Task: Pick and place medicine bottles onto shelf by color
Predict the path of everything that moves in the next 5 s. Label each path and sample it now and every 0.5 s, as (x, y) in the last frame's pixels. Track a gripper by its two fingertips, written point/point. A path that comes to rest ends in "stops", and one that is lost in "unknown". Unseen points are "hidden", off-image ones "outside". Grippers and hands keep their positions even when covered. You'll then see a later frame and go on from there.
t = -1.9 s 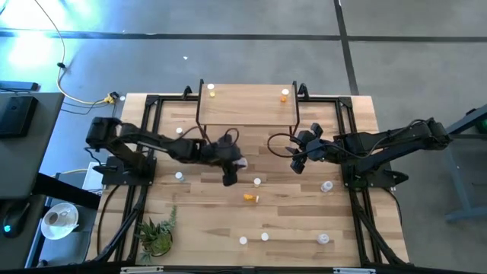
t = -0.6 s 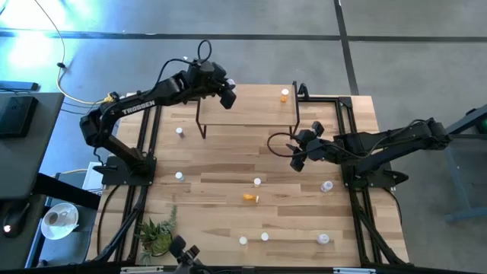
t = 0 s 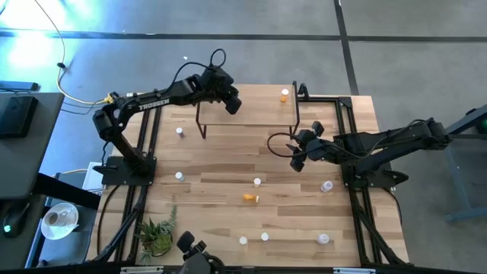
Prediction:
robot's left gripper: (232, 91)/(236, 95) (232, 91)/(236, 95) (233, 90)/(239, 96) (233, 83)/(239, 90) (237, 91)/(241, 100) (239, 122)/(241, 132) (237, 135)/(238, 145) stops
robot's right gripper: (286, 144)/(290, 137) (286, 144)/(290, 137) (286, 144)/(290, 137) (286, 144)/(290, 138) (287, 142)/(291, 135) (289, 139)/(294, 132) (303, 126)/(308, 120) (324, 104)/(330, 100) (330, 120)/(337, 118) (322, 139)/(328, 137) (312, 150)/(317, 147)

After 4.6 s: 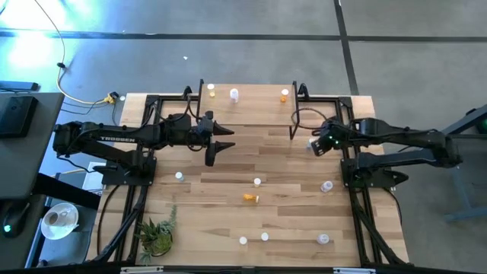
blue medicine bottle: (310, 144) hidden hidden hidden hidden hidden hidden hidden (280, 145) (282, 114) (281, 84)
robot's right gripper: (318, 144)/(325, 141) (310, 149)/(315, 145) (309, 143)/(316, 139) (309, 143)/(316, 138) (308, 143)/(316, 139) (309, 143)/(314, 140) (306, 149)/(310, 146) (297, 156)/(300, 154) (282, 146)/(285, 143) (280, 111)/(283, 108) (288, 73)/(292, 70)

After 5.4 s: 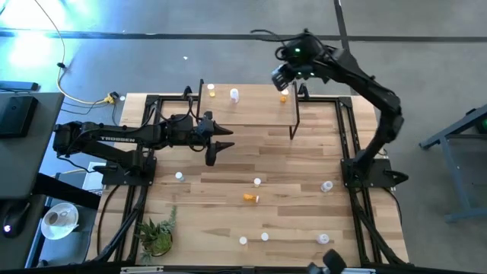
blue medicine bottle: (277, 75) hidden hidden hidden hidden hidden hidden hidden (262, 97) stops
robot's left gripper: (233, 134)/(234, 143) (233, 133)/(234, 143) (233, 133)/(234, 143) (233, 134)/(234, 143) (233, 134)/(234, 143) (233, 134)/(234, 143) (233, 134)/(234, 144) (233, 134)/(234, 144) (231, 136)/(233, 146) (224, 148)/(225, 157) (218, 154)/(219, 163)
robot's right gripper: (279, 71)/(283, 68) (267, 89)/(269, 85) (260, 97)/(261, 93) (262, 98)/(263, 93) (262, 97)/(263, 93) (262, 98)/(264, 93) (261, 98)/(263, 93) (260, 99)/(263, 91) (265, 94)/(268, 86) (272, 112)/(274, 103) (279, 132)/(281, 124)

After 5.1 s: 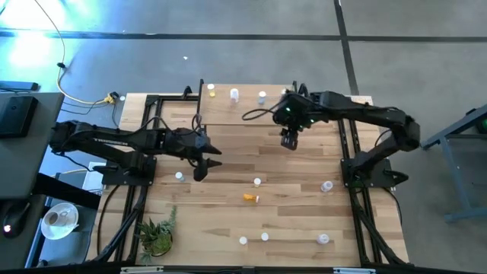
yellow medicine bottle: (257, 183) (257, 183) (257, 183) (257, 183) (257, 183) (257, 183) (257, 183) (257, 183) (255, 179) (251, 169) (247, 159)
robot's left gripper: (222, 154)/(222, 164) (236, 160)/(236, 170) (248, 166)/(247, 176) (253, 169)/(252, 178) (258, 175)/(257, 185) (258, 176)/(257, 185) (258, 176)/(257, 185) (261, 178)/(260, 187) (260, 180)/(260, 186) (259, 177)/(258, 183) (251, 155)/(251, 161)

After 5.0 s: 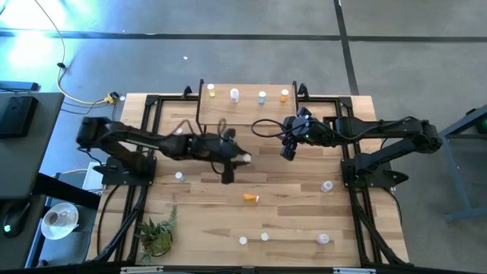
yellow medicine bottle: (247, 159) (220, 125) (208, 104) stops
robot's left gripper: (251, 155)/(251, 161) (223, 119)/(226, 124) (209, 100)/(213, 104) (210, 96)/(214, 100) (211, 100)/(215, 103) (211, 99)/(215, 103) (211, 99)/(215, 103) (211, 97)/(217, 102) (210, 93)/(216, 99) (206, 93)/(211, 99) (213, 120)/(216, 127)
robot's right gripper: (276, 135)/(280, 127) (276, 135)/(280, 127) (276, 135)/(279, 127) (276, 135)/(279, 127) (276, 135)/(279, 127) (276, 135)/(279, 127) (276, 135)/(279, 127) (276, 135)/(279, 127) (276, 135)/(279, 127) (279, 141)/(282, 133) (294, 159)/(296, 151)

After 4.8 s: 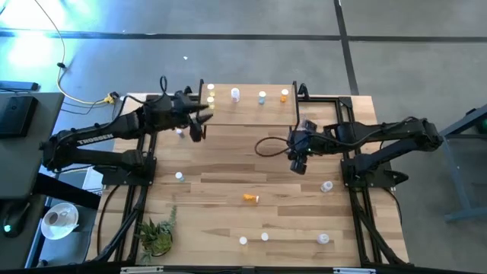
robot's left gripper: (209, 108)/(213, 115) (216, 131)/(218, 140) (216, 137)/(218, 146) (216, 137)/(217, 146) (216, 137)/(217, 146) (215, 134)/(217, 142) (215, 134)/(217, 142) (215, 134)/(217, 142) (214, 135)/(216, 144) stops
robot's right gripper: (286, 153)/(289, 144) (298, 165)/(302, 157) (313, 171)/(319, 165) (323, 175)/(330, 169) (329, 185)/(334, 177) (326, 191)/(329, 182) (330, 190)/(335, 181) (327, 192)/(331, 183) (325, 191)/(329, 182) (326, 190)/(328, 185) (305, 184)/(308, 179)

